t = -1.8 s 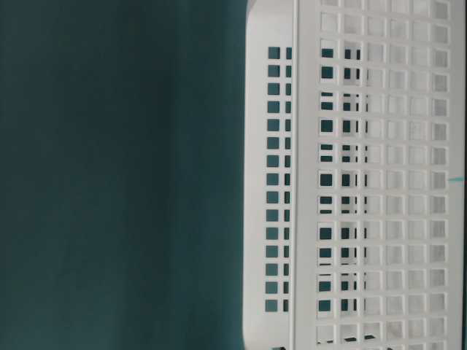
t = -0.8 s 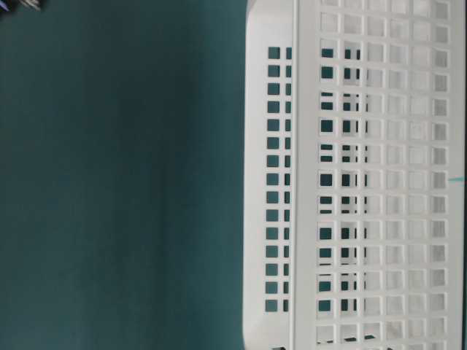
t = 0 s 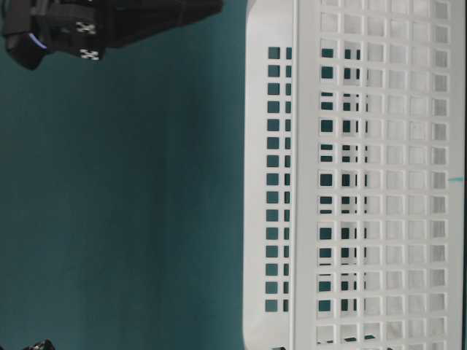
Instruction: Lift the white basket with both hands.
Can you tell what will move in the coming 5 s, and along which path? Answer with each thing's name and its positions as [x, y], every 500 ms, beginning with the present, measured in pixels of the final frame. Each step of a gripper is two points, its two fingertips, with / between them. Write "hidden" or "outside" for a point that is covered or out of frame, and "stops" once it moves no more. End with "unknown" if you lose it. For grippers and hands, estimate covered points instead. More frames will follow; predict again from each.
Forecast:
white plastic lattice basket: [355, 177] [355, 177] [355, 177] [355, 179] [355, 184] [355, 184] [301, 174] [185, 171] [77, 170] [42, 172] [8, 174]
left gripper: outside outside [303, 339]/[301, 336] [336, 339]/[333, 335] [341, 348]/[337, 346] [343, 349]/[338, 348] [272, 348]/[267, 344] outside outside outside outside
right gripper: [223, 3]/[222, 8] [259, 23]/[257, 28] [302, 37]/[300, 41] [336, 32]/[334, 35] [348, 10]/[346, 14] [350, 6]/[348, 9] [267, 1]/[263, 4] outside outside outside outside

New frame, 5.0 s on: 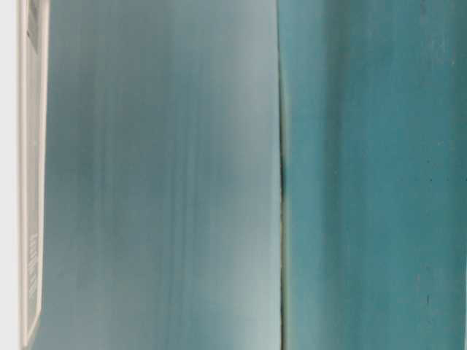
white plastic lattice basket: [7, 174] [14, 174] [83, 172] [197, 179] [264, 183] [311, 181] [342, 178] [352, 177] [354, 177] [355, 174] [355, 173]
left gripper: outside outside [75, 348]/[71, 345] [156, 349]/[152, 348] [234, 349]/[229, 348] [286, 349]/[281, 348] [319, 349]/[314, 348] [334, 348]/[330, 344] [331, 310]/[328, 307] [329, 296]/[328, 293] [288, 306]/[285, 301]
right gripper: outside outside outside [149, 4]/[145, 7] [247, 1]/[243, 4] [303, 0]/[299, 2] [331, 0]/[327, 2] [343, 0]/[339, 2] [348, 10]/[344, 13] [337, 29]/[335, 32] [290, 21]/[288, 25]

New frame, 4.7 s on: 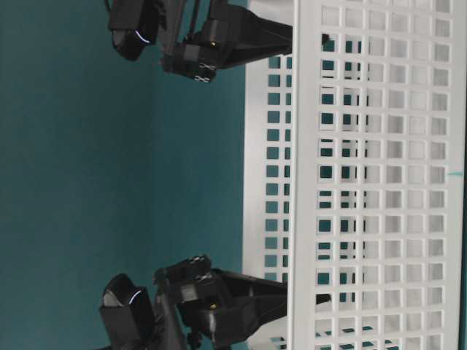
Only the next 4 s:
left gripper: [331, 299]/[329, 296] [253, 316]/[250, 311] [159, 349]/[157, 346] outside outside outside outside outside outside
right gripper: [330, 36]/[328, 40] [256, 14]/[253, 19] [140, 12]/[137, 16] [58, 47]/[52, 50] outside outside outside outside outside

